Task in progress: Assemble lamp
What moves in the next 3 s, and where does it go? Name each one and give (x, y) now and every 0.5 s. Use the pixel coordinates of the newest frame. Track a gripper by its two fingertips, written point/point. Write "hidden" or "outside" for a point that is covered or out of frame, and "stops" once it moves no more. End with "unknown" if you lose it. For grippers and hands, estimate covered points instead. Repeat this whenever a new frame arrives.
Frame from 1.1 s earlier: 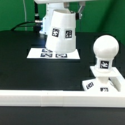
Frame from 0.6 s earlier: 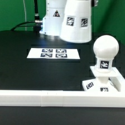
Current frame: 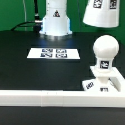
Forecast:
white lamp shade: (103, 4) (110, 17) (109, 26) (108, 36) (107, 45) (106, 49) (105, 54)
gripper: outside outside outside (123, 19)/(124, 19) (123, 29)/(124, 29) (120, 34)/(122, 34) (112, 33)/outside

